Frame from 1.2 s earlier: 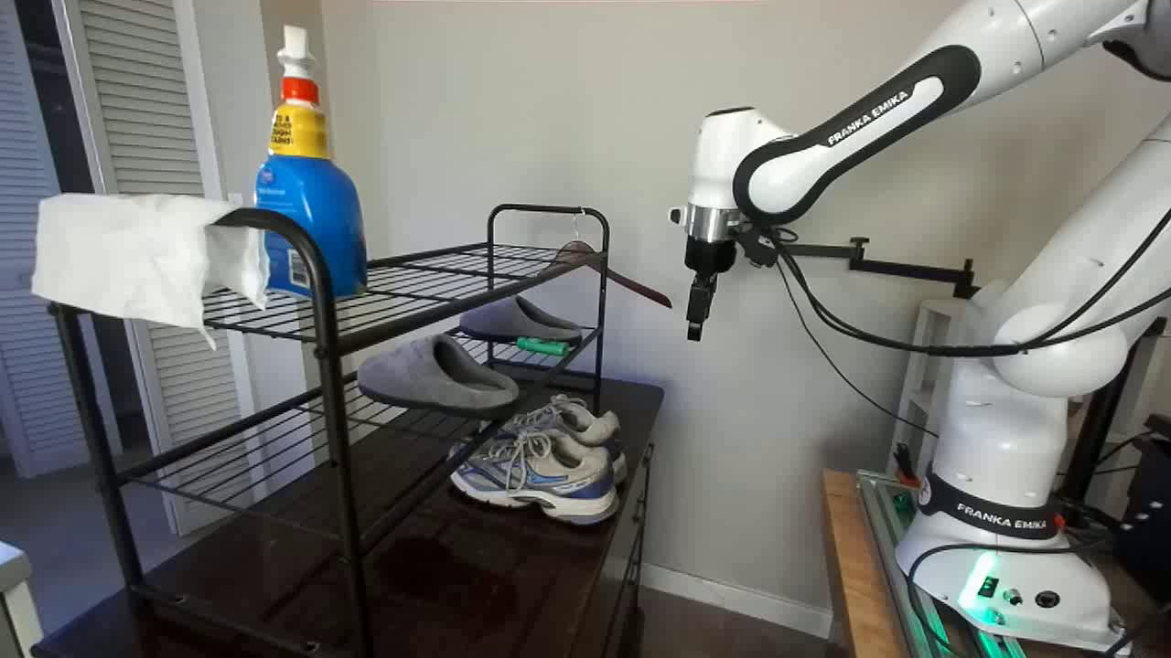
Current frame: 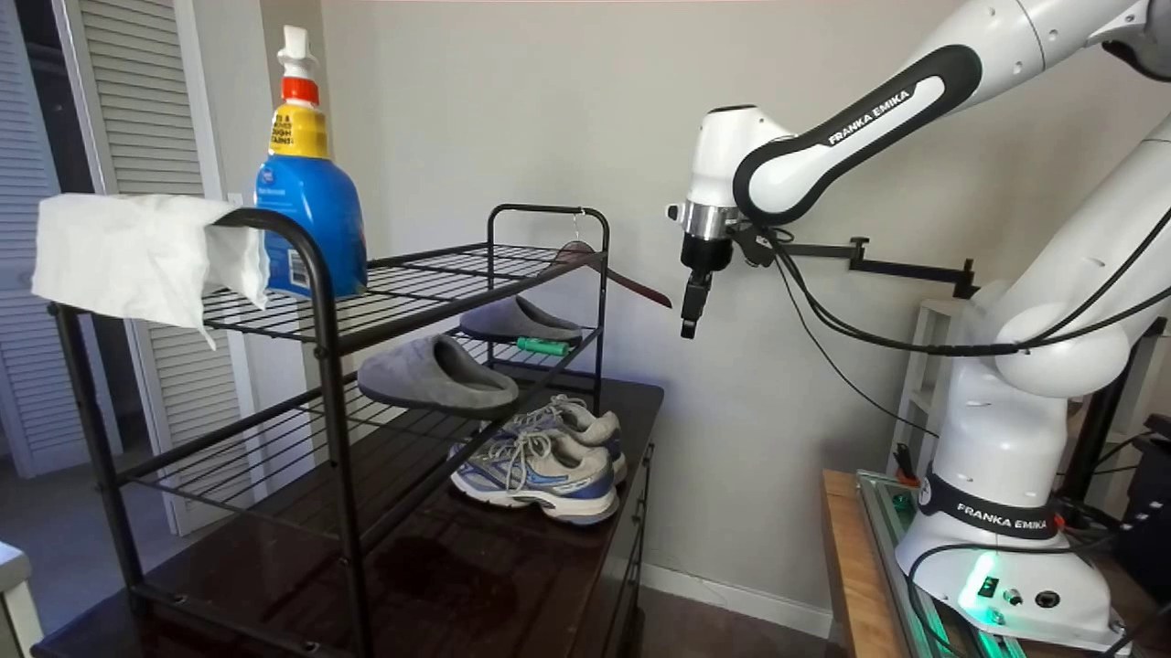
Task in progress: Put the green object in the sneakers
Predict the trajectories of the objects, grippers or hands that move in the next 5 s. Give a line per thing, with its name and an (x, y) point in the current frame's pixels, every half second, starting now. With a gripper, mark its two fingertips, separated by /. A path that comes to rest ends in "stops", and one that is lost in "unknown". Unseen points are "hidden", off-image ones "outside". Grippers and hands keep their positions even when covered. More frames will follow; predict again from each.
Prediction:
small green bottle: (542, 345) (542, 345) (542, 345) (542, 345) (542, 345) (542, 345) (541, 345) (540, 345) (551, 343) (580, 355) (615, 372)
gripper: (696, 315)/(687, 336) (642, 295)/(631, 311) (629, 303)/(622, 321) (623, 312)/(612, 327) (588, 324)/(573, 338) (576, 341)/(555, 353) (567, 339)/(550, 347) (559, 349)/(551, 353) (566, 345)/(558, 350) (610, 349)/(612, 356) (639, 364)/(651, 371)

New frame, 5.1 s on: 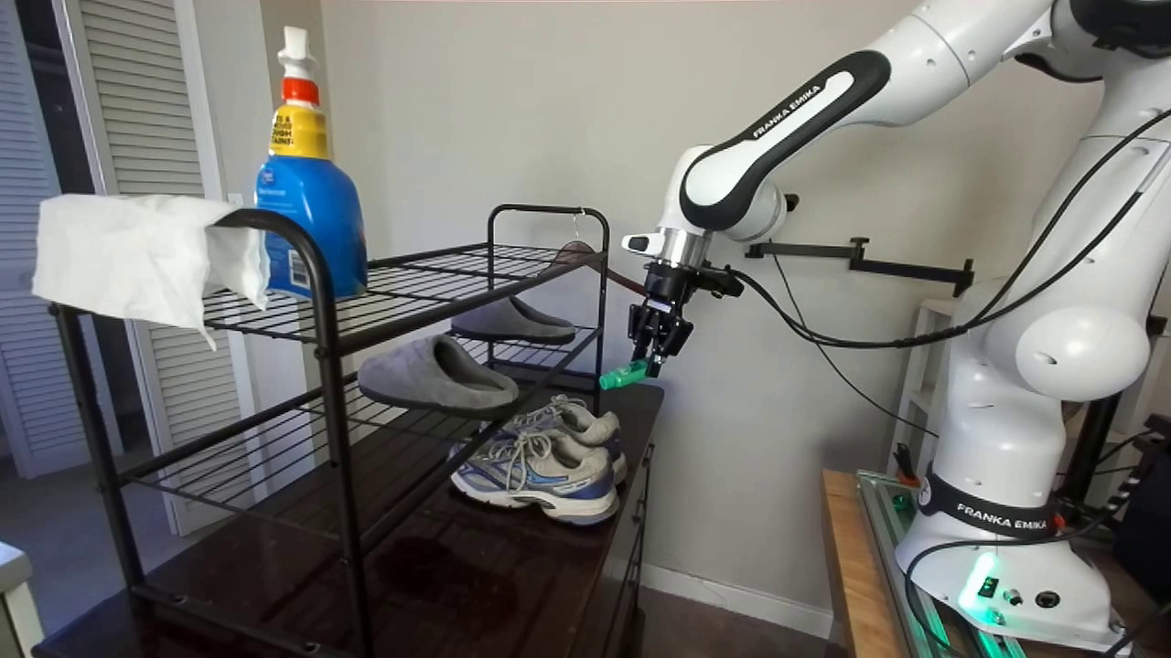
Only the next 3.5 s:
small green bottle: (624, 377) (615, 379) (608, 383) (608, 388) (608, 393) (597, 403) (595, 409) (595, 413)
gripper: (637, 368)/(650, 375) (613, 368)/(626, 379) (616, 370)/(630, 382) (609, 364)/(625, 377) (607, 374)/(626, 387) (595, 382)/(615, 395) (596, 386)/(617, 398) (585, 379)/(626, 403)

